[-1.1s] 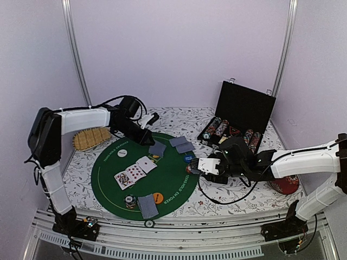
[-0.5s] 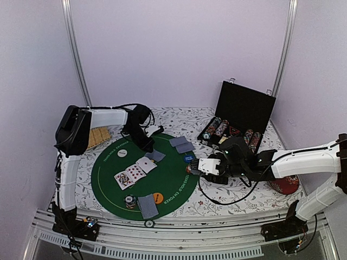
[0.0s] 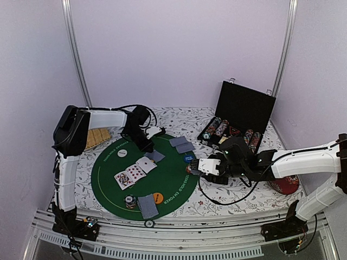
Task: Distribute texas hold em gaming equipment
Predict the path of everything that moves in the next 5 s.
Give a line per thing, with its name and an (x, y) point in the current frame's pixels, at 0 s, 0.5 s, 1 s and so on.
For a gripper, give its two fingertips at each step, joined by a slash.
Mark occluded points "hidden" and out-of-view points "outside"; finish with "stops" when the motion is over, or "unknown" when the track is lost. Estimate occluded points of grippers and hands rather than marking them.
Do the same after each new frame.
blue-backed playing card: (198, 168) (198, 168) (198, 168) (198, 168) (198, 167) (196, 166) (196, 167) (196, 167) (191, 166) (178, 153) (163, 135)
robot's left gripper: (152, 152)/(152, 152) (153, 153)/(153, 153) (149, 143)/(153, 148) (165, 132)/(172, 139) (192, 159)/(199, 165) (194, 159)/(197, 161) (193, 162)/(196, 164) (192, 166)/(193, 166) (189, 166)/(189, 166) (166, 143)/(166, 143) (159, 133)/(159, 133)

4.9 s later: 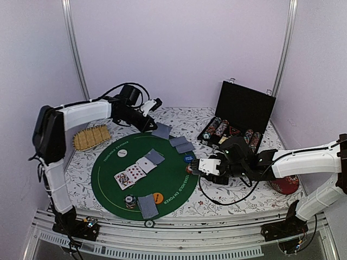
blue-backed playing card: (162, 131) (166, 149) (164, 151) stops
deck of blue-backed cards: (200, 169) (200, 170) (200, 170) (200, 170) (200, 170) (205, 183) (207, 194) (208, 200) stops
robot's left gripper: (157, 128)/(157, 128) (161, 144)/(161, 144) (159, 146)/(159, 146) (159, 147)/(159, 147) (158, 146)/(158, 147) (152, 132)/(158, 139) (132, 128)/(144, 135) (115, 124)/(131, 129) (104, 124)/(122, 127) (77, 144)/(97, 142) (74, 140)/(93, 139)
robot's right gripper: (203, 175)/(205, 164) (203, 175)/(205, 164) (203, 175)/(205, 164) (203, 176)/(205, 165) (203, 176)/(205, 165) (208, 189)/(208, 178) (215, 205)/(214, 195) (215, 208)/(213, 186) (211, 130)/(222, 106) (276, 129)/(294, 132) (266, 134)/(283, 136)

